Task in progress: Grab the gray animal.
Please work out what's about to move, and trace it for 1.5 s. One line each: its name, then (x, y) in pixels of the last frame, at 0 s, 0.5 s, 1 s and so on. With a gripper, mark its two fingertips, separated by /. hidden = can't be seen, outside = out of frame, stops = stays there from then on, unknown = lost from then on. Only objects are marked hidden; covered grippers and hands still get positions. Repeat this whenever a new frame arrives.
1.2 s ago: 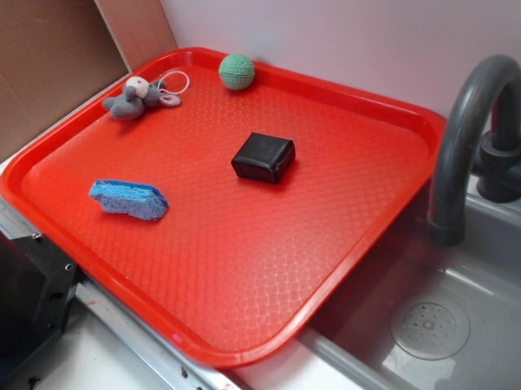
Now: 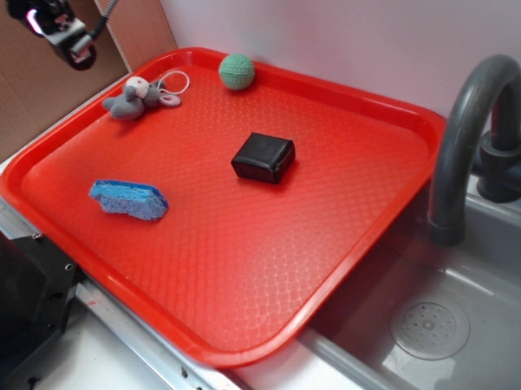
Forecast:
gray plush mouse: (138, 98) (138, 98) (139, 100) (127, 102)
robot's right gripper: (52, 35)/(85, 60) (87, 65)/(120, 85) (127, 104)/(153, 119) (123, 111)/(144, 122)

